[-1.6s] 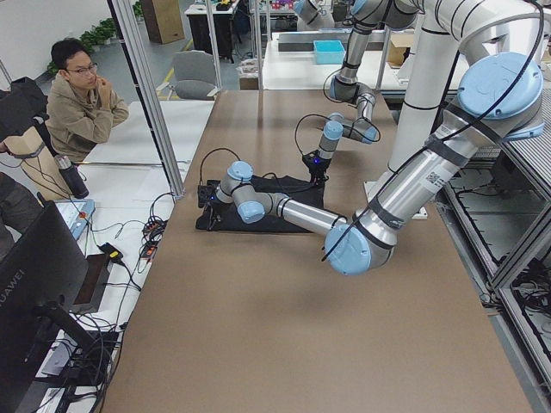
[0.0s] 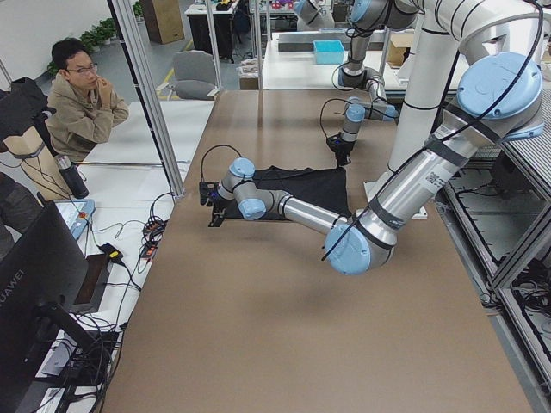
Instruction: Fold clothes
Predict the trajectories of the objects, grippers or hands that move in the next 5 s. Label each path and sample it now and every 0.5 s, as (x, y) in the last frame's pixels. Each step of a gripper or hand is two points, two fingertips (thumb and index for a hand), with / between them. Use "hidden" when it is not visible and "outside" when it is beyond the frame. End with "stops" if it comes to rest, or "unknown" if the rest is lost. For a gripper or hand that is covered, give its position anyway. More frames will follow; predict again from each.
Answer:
right gripper: (338, 168)/(342, 168) (328, 170)/(332, 170) (317, 172)/(322, 171) (311, 174)/(316, 173) (308, 175)/(313, 174) (304, 169)/(310, 167) (301, 163)/(307, 160) (291, 164)/(297, 162) (281, 166)/(286, 164) (277, 167)/(283, 165) (300, 167)/(308, 166)

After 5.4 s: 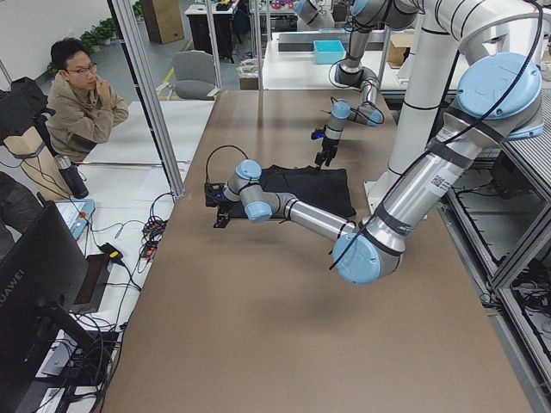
left gripper: (214, 227)/(224, 227) (215, 225)/(225, 226) (216, 224)/(225, 225) (216, 224)/(226, 225) (217, 224)/(227, 225) (219, 225)/(228, 226) (244, 223)/(253, 223) (291, 219)/(300, 218) (334, 215)/(342, 213) (345, 216)/(351, 216) (354, 216)/(357, 217)
right gripper: (317, 168)/(327, 166) (328, 172)/(337, 171) (332, 174)/(340, 173) (334, 174)/(341, 174) (335, 173)/(340, 173) (336, 170)/(340, 171) (336, 168)/(340, 169) (337, 166)/(341, 167) stops
human hand: (96, 87)/(96, 77) (96, 87)/(96, 77) (96, 87)/(95, 78) (95, 87)/(94, 78) (95, 87)/(94, 78) (95, 87)/(95, 78) (95, 86)/(95, 77) (96, 85)/(96, 76) (97, 85)/(97, 76) (102, 88)/(103, 79) (105, 90)/(107, 81)

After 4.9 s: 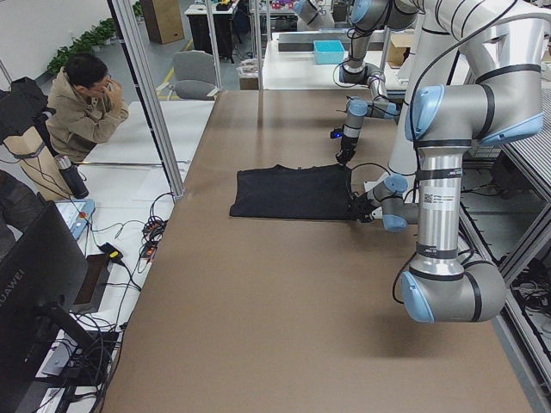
black shirt: (294, 193) (295, 192) (288, 192) (274, 192) (265, 193) (257, 194) (251, 194) stops
left gripper: (354, 217)/(357, 219) (354, 212)/(357, 214) (329, 203)/(333, 205) (287, 191)/(290, 193) (258, 191)/(262, 193) (237, 198)/(241, 200) (217, 205)/(220, 207) (211, 217)/(214, 219) (208, 235)/(212, 236) (225, 285)/(229, 287) (242, 335)/(247, 338)
right gripper: (339, 164)/(343, 165) (340, 163)/(343, 164) (322, 159)/(325, 160) (290, 153)/(293, 154) (267, 153)/(270, 154) (249, 155)/(252, 156) (232, 156)/(235, 157) (233, 149)/(236, 149) (237, 139)/(240, 138) (251, 119)/(254, 118) (265, 99)/(269, 98)
human hand: (105, 90)/(108, 81) (104, 91)/(106, 82) (104, 91)/(106, 83) (103, 91)/(106, 83) (105, 90)/(107, 82) (107, 89)/(109, 81) (109, 89)/(110, 80) (100, 89)/(99, 81) (92, 89)/(90, 83) stops

